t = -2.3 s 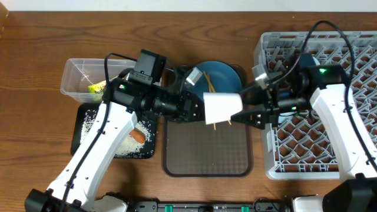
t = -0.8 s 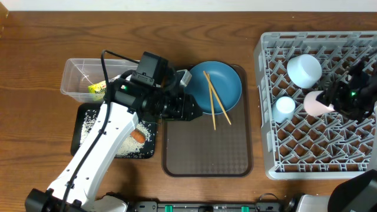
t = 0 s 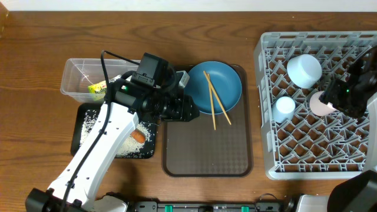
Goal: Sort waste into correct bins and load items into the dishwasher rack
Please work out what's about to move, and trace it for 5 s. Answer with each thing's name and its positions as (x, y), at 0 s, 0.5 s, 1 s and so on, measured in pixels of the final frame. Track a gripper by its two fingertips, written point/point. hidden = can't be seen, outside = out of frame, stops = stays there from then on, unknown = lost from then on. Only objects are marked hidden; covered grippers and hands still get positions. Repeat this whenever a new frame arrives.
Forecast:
pink cup: (323, 103) (321, 103) (320, 104) (319, 105) (317, 109) (316, 109) (318, 108) hidden (318, 107) stops
left gripper: (200, 114)/(197, 106) (200, 114)/(197, 106) (200, 114)/(197, 106) (200, 114)/(197, 106) (200, 114)/(197, 106) (199, 114)/(197, 105) (195, 113)/(193, 99) (176, 108)/(175, 87) (165, 103)/(163, 81) stops
right gripper: (320, 99)/(327, 92) (317, 98)/(324, 91) (316, 100)/(323, 91) (315, 102)/(322, 92) (312, 101)/(318, 90) (303, 97)/(310, 86) (266, 95)/(268, 81) (236, 98)/(235, 82) (229, 104)/(224, 84) (221, 107)/(216, 90) (215, 110)/(208, 95)

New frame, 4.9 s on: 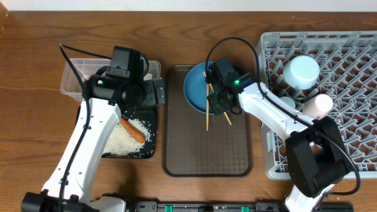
wooden chopstick: (217, 98) (216, 98) (220, 100) (293, 87) (321, 87) (341, 87) (345, 88) (340, 88) (330, 94) (326, 96) (326, 96)
right gripper: (214, 111)/(208, 95) (217, 106)/(210, 94) (221, 106)/(216, 96) (286, 106)/(284, 87) (313, 103)/(311, 85) (333, 100)/(332, 84) (337, 103)/(337, 85) (334, 103)/(333, 83) (333, 104)/(333, 85) (336, 101)/(336, 81) (304, 99)/(304, 80)

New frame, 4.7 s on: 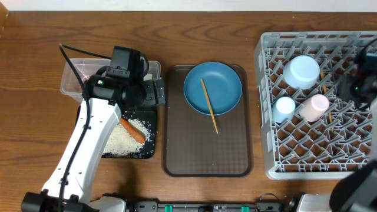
wooden chopstick: (209, 106) (209, 106) (209, 106) (209, 106) (210, 101) (225, 95) (244, 89) hidden hidden hidden hidden
dark blue plate: (213, 88) (213, 88) (213, 88) (213, 88) (222, 86) stops
right gripper: (338, 98)/(339, 78) (281, 99)/(281, 81) (232, 109)/(226, 91) (214, 123)/(208, 106) (214, 124)/(208, 111) (229, 126)/(224, 113) (247, 128)/(244, 115) (262, 132)/(260, 116) (273, 137)/(273, 117) (253, 131)/(249, 112) (232, 126)/(225, 107)

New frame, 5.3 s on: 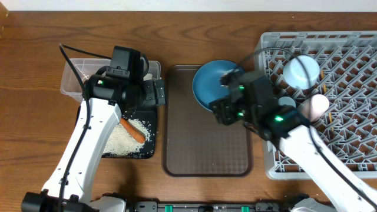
dark blue plate: (221, 86) (222, 87) (222, 89) (213, 88) (272, 68) (340, 63) (346, 59) (341, 65) (353, 66) (354, 65) (339, 60)
right gripper: (220, 122)/(211, 104) (213, 120)/(205, 104) (206, 118)/(200, 103) (203, 108)/(194, 94) (263, 87)/(257, 78) (330, 80)/(327, 70) (350, 72)/(347, 63) (348, 74)/(346, 66) (359, 73)/(357, 65) (359, 72)/(357, 64) (343, 70)/(340, 63)

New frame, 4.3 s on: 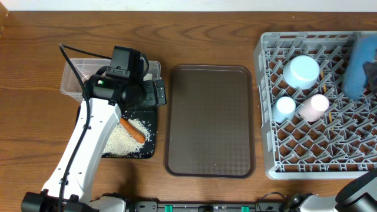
dark blue plate: (361, 67) (345, 62) (330, 56) (328, 52) (348, 58) (364, 70) (361, 92) stops
right gripper: (366, 72)/(363, 64) (349, 71)/(347, 63) (333, 69)/(330, 62) (334, 65)/(331, 58) (360, 67)/(357, 59) outside outside (373, 106)/(366, 81) (313, 75)/(321, 60) (299, 69)/(310, 56) (299, 69)/(309, 56)

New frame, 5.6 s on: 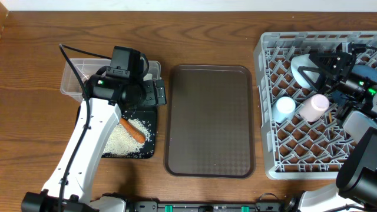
left gripper: (166, 103)/(163, 81) (154, 115)/(150, 89) (133, 137)/(105, 121) (118, 157)/(76, 148) (119, 166)/(78, 158) (134, 153)/(98, 153) (142, 141)/(102, 138) (145, 129)/(111, 125) (146, 121)/(114, 116) (142, 121)/(108, 116) (139, 120)/(105, 118)

